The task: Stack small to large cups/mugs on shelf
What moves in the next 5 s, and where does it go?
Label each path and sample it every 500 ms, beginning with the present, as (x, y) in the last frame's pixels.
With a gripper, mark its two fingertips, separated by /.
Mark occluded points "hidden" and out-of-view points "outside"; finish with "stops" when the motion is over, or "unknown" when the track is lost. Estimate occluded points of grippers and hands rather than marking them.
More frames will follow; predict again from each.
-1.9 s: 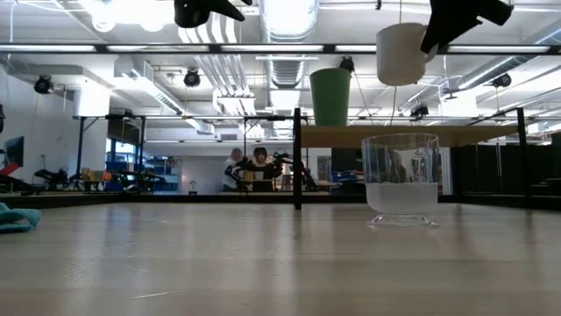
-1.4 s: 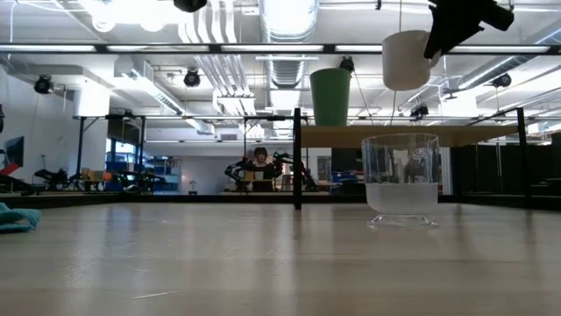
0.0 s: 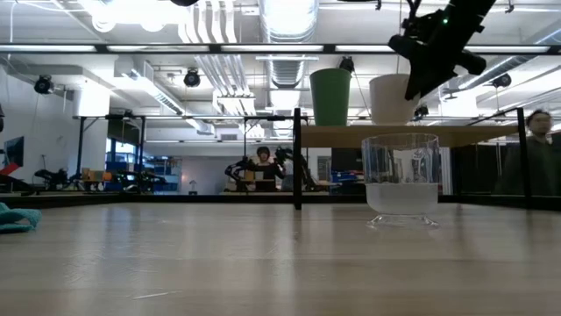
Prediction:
robot's right gripper: (409, 100)/(411, 100) (407, 108)/(409, 108) (401, 115)/(412, 116) (393, 87)/(404, 90) (425, 72)/(435, 77) (415, 26)/(420, 39) (440, 96)/(439, 101) (444, 118)/(439, 119) (440, 131)/(434, 132) (426, 135)/(421, 136) (430, 147)/(423, 148)

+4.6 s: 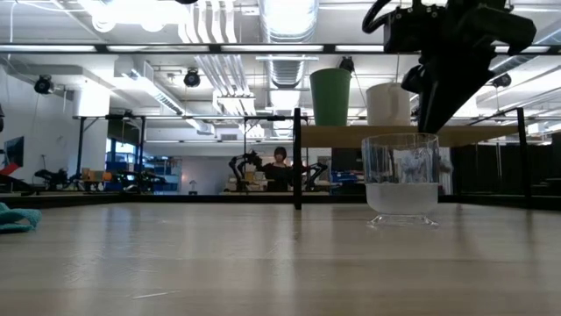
clear glass mug: (401, 180) (391, 179) (381, 179) (367, 174) (372, 141) (405, 94) (428, 71) (449, 81) (457, 93) (455, 86) (458, 86)
robot's right gripper: (426, 135)/(421, 137) (428, 151)/(422, 152) (422, 158)/(417, 158) (415, 162)/(414, 162) (411, 129)/(411, 129) (446, 76)/(446, 76) (476, 50)/(476, 50) (484, 65)/(484, 65) (487, 87)/(487, 87) (481, 76)/(481, 76) (485, 74)/(485, 74)

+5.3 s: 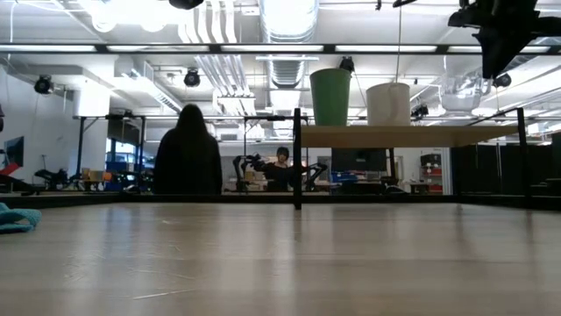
clear glass mug: (463, 91) (465, 99) (464, 102) (458, 103) (453, 106) stops
robot's right gripper: (490, 79)/(490, 79) (492, 86)/(492, 86) (490, 89)/(493, 89) (478, 90)/(484, 90) (468, 92)/(473, 92) (465, 80)/(472, 80) (469, 26)/(476, 31) outside outside outside outside/(452, 13)

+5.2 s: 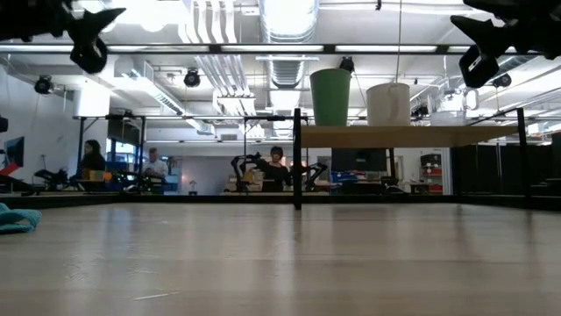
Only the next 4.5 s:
robot's left gripper: (132, 7)/outside (142, 45)/(134, 30) (144, 60)/(137, 45) (142, 90)/(137, 76) (142, 97)/(137, 83) (143, 102)/(138, 89) stops
robot's right gripper: (461, 5)/(452, 19) (458, 19)/(449, 32) (455, 25)/(447, 38) (453, 64)/(447, 76) (456, 85)/(450, 97) stops

